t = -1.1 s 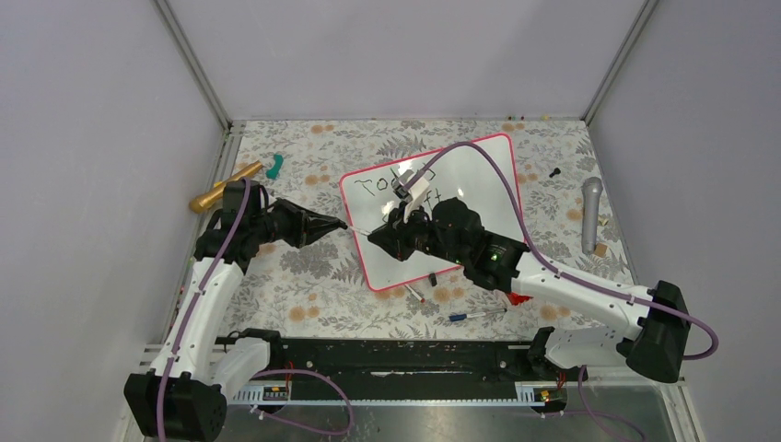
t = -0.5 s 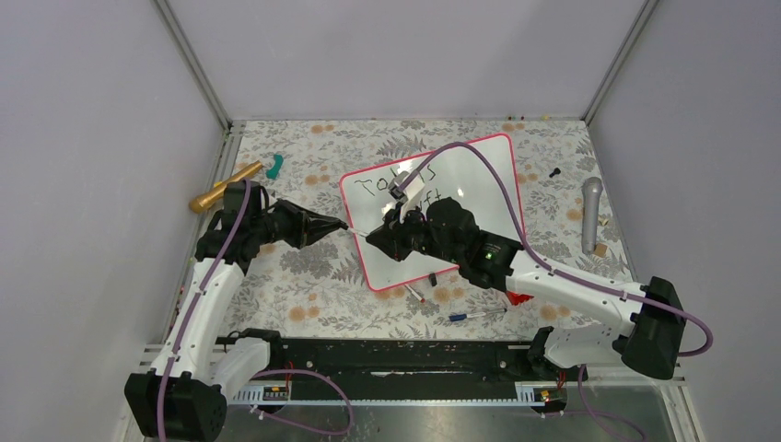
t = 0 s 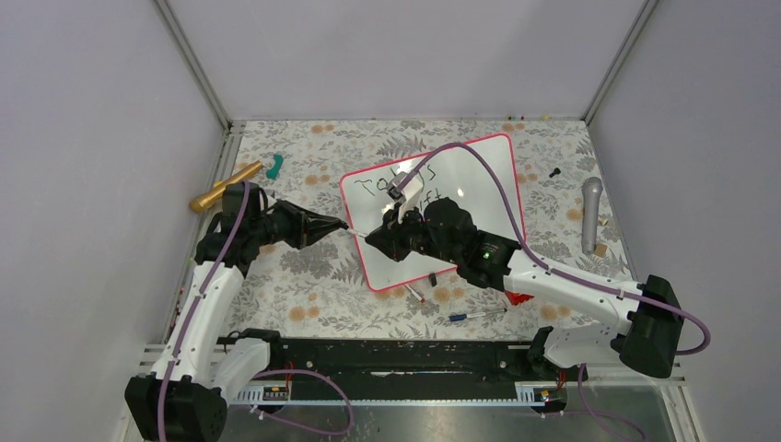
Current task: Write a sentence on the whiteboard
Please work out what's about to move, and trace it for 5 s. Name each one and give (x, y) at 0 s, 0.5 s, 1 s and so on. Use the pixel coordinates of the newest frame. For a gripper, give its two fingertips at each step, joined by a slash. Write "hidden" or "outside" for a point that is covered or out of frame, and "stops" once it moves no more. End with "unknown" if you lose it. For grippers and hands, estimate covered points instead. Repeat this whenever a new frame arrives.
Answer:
white marker with black cap: (367, 237) (367, 237) (364, 234) (363, 230) (362, 228) (378, 249) (426, 284) (451, 302) (458, 295) stops
robot's left gripper: (338, 223)/(339, 221) (338, 225)/(338, 222) (341, 224)/(341, 222) (346, 215)/(347, 213) (343, 216)/(343, 214) (325, 241)/(341, 214) (317, 254)/(342, 240) (309, 251)/(336, 239) (281, 242)/(310, 229) (271, 224)/(306, 216) (260, 221)/(293, 216)
robot's right gripper: (367, 237)/(369, 235) (366, 236)/(368, 234) (361, 232)/(363, 230) (357, 222)/(358, 221) (354, 223)/(356, 221) (367, 242)/(368, 241) (435, 284)/(437, 284) (438, 294)/(457, 287) (472, 247)/(503, 245) (507, 223)/(537, 223) (517, 220)/(545, 222)

